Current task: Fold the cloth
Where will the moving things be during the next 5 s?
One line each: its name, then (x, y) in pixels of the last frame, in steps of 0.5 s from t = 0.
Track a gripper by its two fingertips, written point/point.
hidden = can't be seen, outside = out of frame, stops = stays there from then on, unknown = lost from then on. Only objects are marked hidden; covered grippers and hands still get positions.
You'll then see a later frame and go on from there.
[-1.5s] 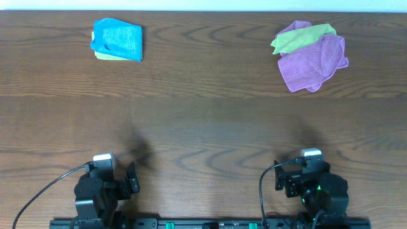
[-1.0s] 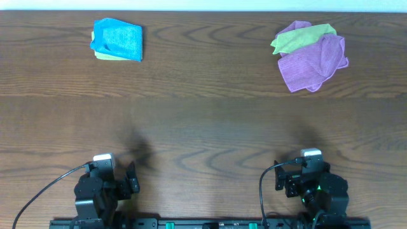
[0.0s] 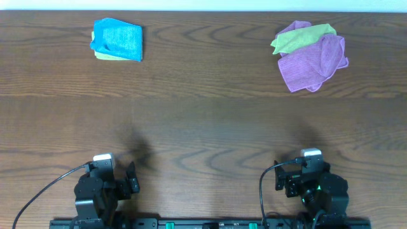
purple cloth: (314, 63) (314, 63) (314, 63) (314, 63) (314, 63) (314, 63) (314, 63) (315, 65) (313, 82) (267, 129) (244, 142)
robot's right gripper: (275, 163)/(307, 158) (278, 162)/(310, 158) (313, 108)/(348, 115) (331, 61)/(362, 70) (324, 57)/(352, 65) (323, 53)/(349, 61) (337, 58)/(344, 60) (335, 56)/(335, 56) (323, 66)/(323, 66) (291, 120)/(291, 120) (249, 141)/(249, 141)

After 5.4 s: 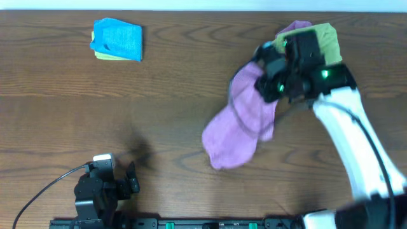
purple cloth: (244, 119) (243, 111) stops
robot's left gripper: (101, 168)/(132, 164) (101, 168)/(132, 164) (100, 164)/(131, 160) (109, 148)/(139, 142) (135, 127)/(155, 113) (144, 134)/(159, 112) (146, 133)/(159, 110) (147, 134)/(161, 111) (167, 139)/(183, 121) (192, 142)/(207, 126) (209, 147)/(223, 133)
robot's right gripper: (254, 89)/(257, 88) (272, 90)/(300, 87) (277, 115)/(299, 119) (277, 124)/(292, 131) (276, 119)/(290, 126) (276, 117)/(287, 125) (271, 116)/(279, 122) (275, 123)/(275, 123) (279, 118)/(279, 118) stops

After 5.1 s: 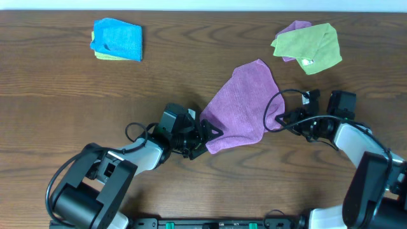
purple cloth: (244, 109) (244, 108) (245, 95) (239, 71) (232, 45) (226, 71) (221, 88) (222, 106) (222, 99) (221, 92) (220, 88)
robot's left gripper: (209, 147)/(222, 134) (217, 142)/(217, 142) (199, 110)/(199, 109) (195, 33)/(195, 32) (184, 22)/(184, 22) (181, 66)/(181, 65) (179, 97)/(179, 96) (185, 134)/(185, 133) (184, 124)/(185, 123) (181, 96)/(181, 96) (178, 76)/(179, 76)
robot's right gripper: (277, 118)/(277, 118) (276, 118)/(276, 118) (281, 109)/(281, 109) (285, 63)/(285, 63) (282, 36)/(282, 36) (274, 73)/(274, 73) (270, 105)/(270, 105) (268, 133)/(268, 133) (269, 124)/(269, 124) (265, 96)/(265, 96) (264, 83)/(264, 83)

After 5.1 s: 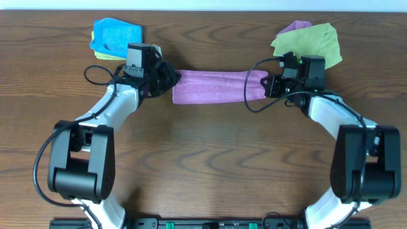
purple cloth: (220, 87) (220, 87) (221, 85) (221, 85) (221, 85) (221, 85) (221, 85) (220, 84) (220, 83) (215, 82) (207, 81)
robot's left gripper: (178, 76)/(179, 75) (178, 77)/(178, 77) (168, 79)/(175, 75) (165, 75)/(177, 67) (190, 76)/(190, 76) (190, 86)/(190, 86) stops
robot's right gripper: (263, 81)/(263, 81) (260, 79)/(260, 79) (259, 79)/(267, 80) (257, 72)/(278, 77) (269, 77)/(287, 89) (264, 91)/(280, 104) (250, 84)/(265, 95) (250, 79)/(255, 83) (250, 81)/(250, 81) (246, 70)/(246, 70) (221, 63)/(221, 63)

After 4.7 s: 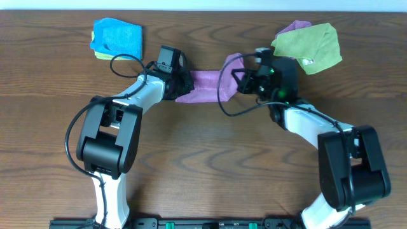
purple cloth: (211, 82) (203, 81) (197, 80) (194, 81) (192, 81) stops
robot's left gripper: (189, 87)/(190, 87) (186, 81)/(186, 81) (179, 71)/(180, 71) (167, 54)/(168, 54) (158, 54)/(158, 54) (154, 55)/(154, 55) (154, 55)/(154, 55) (149, 54)/(149, 54) (143, 55)/(149, 51) (139, 57)/(153, 48) (131, 54)/(149, 42)
robot's right gripper: (233, 71)/(233, 71) (217, 66)/(217, 66) (200, 71)/(200, 71) (196, 73)/(196, 73) (188, 76)/(188, 76) (185, 73)/(185, 73) (176, 77)/(184, 74) (169, 78)/(178, 73) (170, 86)/(180, 82) (163, 95)/(174, 90) (169, 78)/(189, 71)

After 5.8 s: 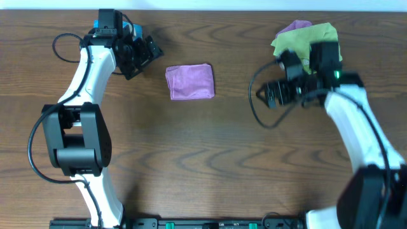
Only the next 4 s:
purple cloth: (191, 82) (191, 82) (191, 82) (192, 82) (195, 80) (198, 78) (204, 75) (186, 41) (146, 16)
robot's left gripper: (142, 68)/(162, 53) (147, 78)/(166, 62) (154, 94)/(173, 78) (168, 98)/(186, 84) (180, 94)/(190, 87) (178, 88)/(191, 80) (192, 84)/(193, 83) (185, 39)/(185, 38) (134, 12)/(134, 11)
robot's right gripper: (257, 93)/(281, 86) (266, 136)/(293, 133) (269, 140)/(295, 141) (268, 145)/(294, 147) stops

